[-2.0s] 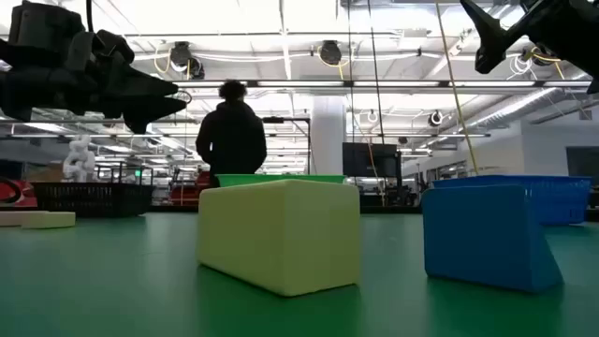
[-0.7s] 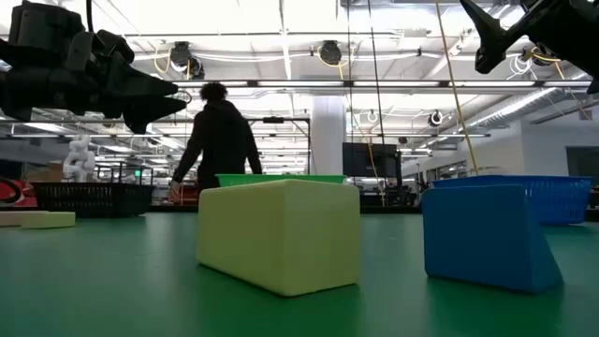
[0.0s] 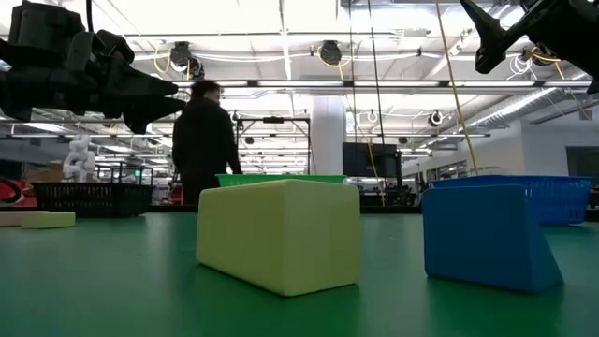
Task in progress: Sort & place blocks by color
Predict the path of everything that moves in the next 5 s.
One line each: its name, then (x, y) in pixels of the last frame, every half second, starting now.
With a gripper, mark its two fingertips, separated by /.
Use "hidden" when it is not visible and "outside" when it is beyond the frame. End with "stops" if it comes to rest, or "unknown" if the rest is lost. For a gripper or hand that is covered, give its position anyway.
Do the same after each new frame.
small light green block: (48, 220) (48, 220) (48, 220) (48, 220) (48, 220) (48, 220) (48, 220) (48, 220) (48, 220) (51, 219) (80, 204)
robot's left gripper: (186, 103)/(177, 88) (186, 103)/(177, 88) (187, 81)/(178, 66) (197, 68)/(189, 46) (184, 95)/(178, 65) (158, 134)/(151, 110) (99, 194)/(105, 189) (75, 198)/(94, 196) (44, 215)/(63, 220) (50, 220)/(57, 224) (87, 204)/(90, 206)

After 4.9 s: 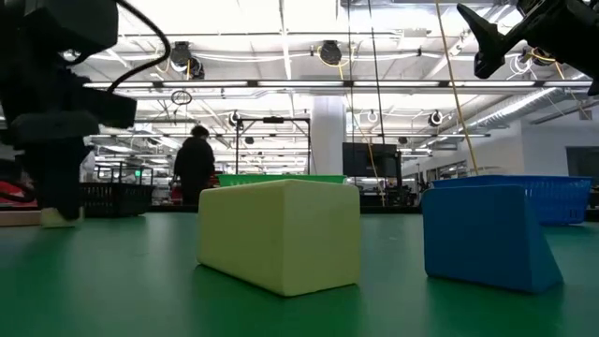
small light green block: (62, 217) (154, 151) hidden hidden hidden hidden hidden hidden hidden hidden hidden
robot's left gripper: (70, 213)/(73, 216) (160, 151)/(166, 155) (133, 132)/(141, 137) (99, 169)/(112, 175) (97, 180)/(115, 187) (110, 165)/(136, 171) (132, 157)/(152, 146) (52, 194)/(66, 196) (19, 198)/(29, 205) (19, 205)/(32, 212) (16, 216)/(30, 228)

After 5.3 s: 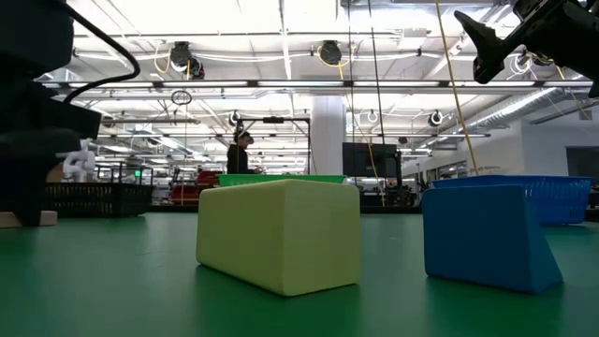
plain wooden block: (25, 219) (86, 188) (220, 110) (248, 121) (275, 133) hidden hidden hidden hidden hidden hidden
robot's left gripper: (12, 225)/(23, 230) (92, 184)/(101, 182) (225, 113)/(233, 106) (293, 103)/(302, 98) (301, 127)/(311, 125) (288, 140)/(304, 135) (281, 126)/(299, 118) (262, 162)/(281, 151) (251, 172)/(273, 165) (260, 187)/(283, 181) (269, 192)/(285, 190)

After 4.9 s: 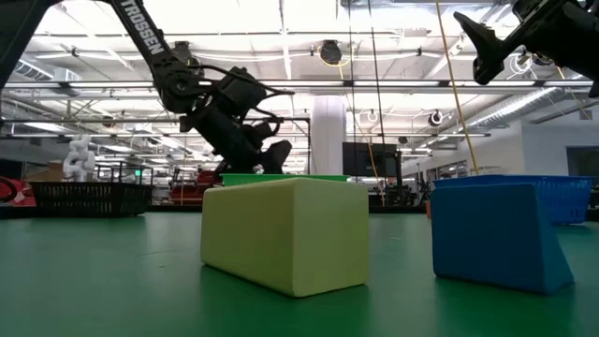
small light green block: hidden hidden (260, 150) (200, 141) (140, 132) (103, 144) (91, 159) hidden hidden hidden hidden
robot's left gripper: (268, 193)/(286, 190) (271, 192)/(280, 190) (260, 141)/(269, 139) (196, 110)/(206, 111) (141, 120)/(151, 123) (106, 136)/(118, 141) (93, 152)/(109, 158) (112, 150)/(129, 154) (203, 127)/(223, 119) (231, 145)/(248, 137) (272, 167)/(288, 162)

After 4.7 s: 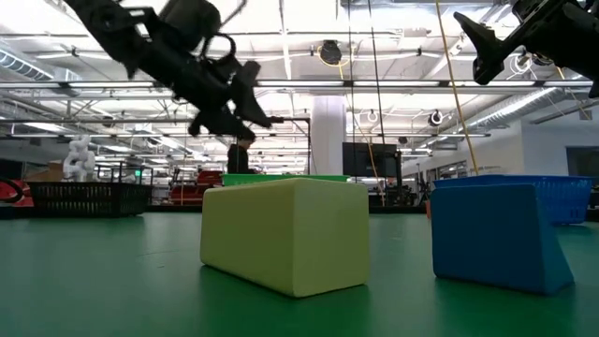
long wooden plank block: hidden hidden hidden hidden hidden hidden hidden (303, 136) (281, 166) hidden hidden
green plastic basket: (285, 195) (285, 195) (285, 195) (288, 180) (291, 174) (293, 181) (295, 189) stops
robot's left gripper: (256, 136)/(270, 126) (266, 183)/(283, 179) (260, 196)/(287, 189) (258, 215)/(283, 211) (267, 212)/(276, 211) (276, 181)/(285, 179) (298, 114)/(305, 108) (272, 144)/(279, 136) (263, 148)/(273, 137) (274, 137)/(281, 128) (271, 127)/(277, 120)
robot's right gripper: outside/(457, 24) outside/(456, 26) outside/(456, 26) outside/(456, 25) outside/(456, 25) outside/(456, 25) outside/(456, 25) outside/(455, 21) outside/(457, 13) outside/(450, 36) (450, 28)/(444, 66)

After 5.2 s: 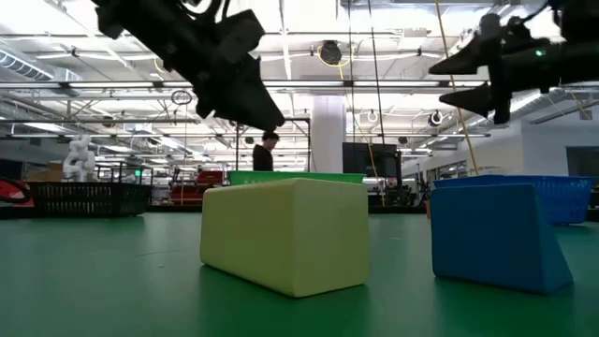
red cube block: (436, 210) (436, 210) (436, 210) (435, 210) (426, 200) (402, 149) (418, 95) (489, 138) (504, 166) hidden hidden
robot's left gripper: (275, 128)/(282, 122) (274, 136)/(283, 131) (270, 140)/(278, 137) (268, 142)/(277, 139) (268, 142)/(277, 139) (268, 142)/(277, 139) (267, 143)/(276, 140) (267, 143)/(276, 140) (267, 143)/(276, 139) (269, 138)/(278, 135) (277, 160)/(285, 161)
robot's right gripper: (434, 67)/(444, 93) (417, 133)/(439, 146) (419, 180)/(444, 189) (425, 200)/(447, 203) (425, 205)/(433, 207) (400, 143)/(406, 150) (418, 79)/(419, 96) (483, 123)/(491, 135) (506, 164)/(514, 168) (494, 156)/(515, 171) (442, 129)/(464, 155)

